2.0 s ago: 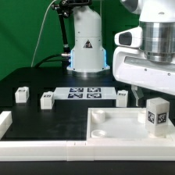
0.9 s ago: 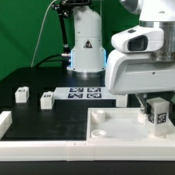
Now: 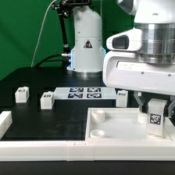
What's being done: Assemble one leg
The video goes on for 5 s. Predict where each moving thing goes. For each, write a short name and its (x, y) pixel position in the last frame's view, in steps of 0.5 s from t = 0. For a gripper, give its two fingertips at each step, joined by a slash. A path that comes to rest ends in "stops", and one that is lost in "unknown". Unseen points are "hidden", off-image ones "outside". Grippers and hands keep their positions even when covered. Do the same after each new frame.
gripper: (148, 112)/(163, 115) (147, 111)/(158, 116) (146, 109)/(160, 118) (146, 108)/outside (142, 111)/outside (139, 114)/(173, 113) (147, 114)/(164, 113) (146, 113)/(162, 116) (149, 112)/(159, 118) (147, 109)/(164, 120) (142, 112)/(173, 120)

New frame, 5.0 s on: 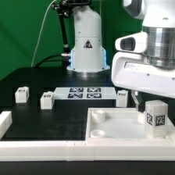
gripper: (142, 112)/(173, 120) (143, 113)/outside (140, 116)/(172, 114) (149, 116)/(163, 115) (147, 115)/(163, 117) (150, 114)/(163, 119) (150, 112)/(166, 121) (147, 111)/outside (146, 113)/outside (143, 117)/outside (147, 117)/(168, 115)

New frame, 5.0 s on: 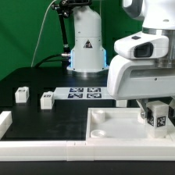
white table leg: (157, 120) (158, 120) (158, 120) (158, 120) (158, 120) (157, 120) (157, 120) (155, 120) (154, 120) (149, 119) (144, 119)
white square tabletop: (130, 127) (131, 127) (131, 127) (131, 127) (131, 127) (131, 127) (131, 127) (129, 127) (127, 127) (122, 126) (116, 124)
gripper: (147, 117)/(168, 115) (151, 116)/(165, 116) (150, 115)/(165, 118) (149, 113)/(168, 120) (143, 113)/outside (141, 116)/outside (140, 119)/(169, 115) (147, 118)/(162, 116) (148, 117)/(163, 117) (147, 116)/(162, 119) (138, 114)/(152, 119)

